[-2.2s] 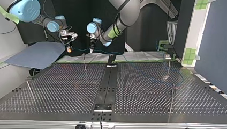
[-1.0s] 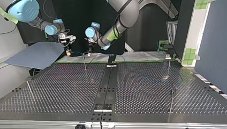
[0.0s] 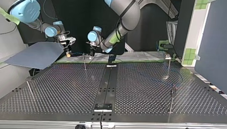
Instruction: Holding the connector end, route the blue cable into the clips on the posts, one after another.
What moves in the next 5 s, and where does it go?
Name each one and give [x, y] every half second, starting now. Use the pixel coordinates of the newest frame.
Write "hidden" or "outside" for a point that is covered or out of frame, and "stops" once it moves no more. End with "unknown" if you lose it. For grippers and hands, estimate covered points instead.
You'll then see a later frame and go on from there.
robot's left gripper: [90, 58] [89, 62] [92, 65] [92, 67] [92, 65] [92, 62] [91, 61] [92, 55] [87, 52] stops
robot's right gripper: [70, 54] [69, 56] [68, 61] stops

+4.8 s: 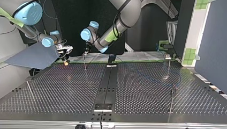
robot's left gripper: [86, 52] [85, 52] [86, 53] [85, 52] [81, 52] [80, 56] [82, 58] [88, 62] [89, 61] [93, 51] [102, 43]

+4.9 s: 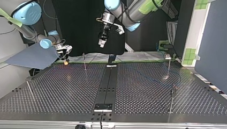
blue cable: [135, 70] [135, 70] [135, 70] [133, 71] [131, 71] [130, 70] stops
robot's left gripper: [101, 44] [111, 44] [119, 37] [125, 28] [127, 28] stops
robot's right gripper: [67, 62] [67, 62] [65, 61] [61, 62] [55, 69] [54, 73] stops

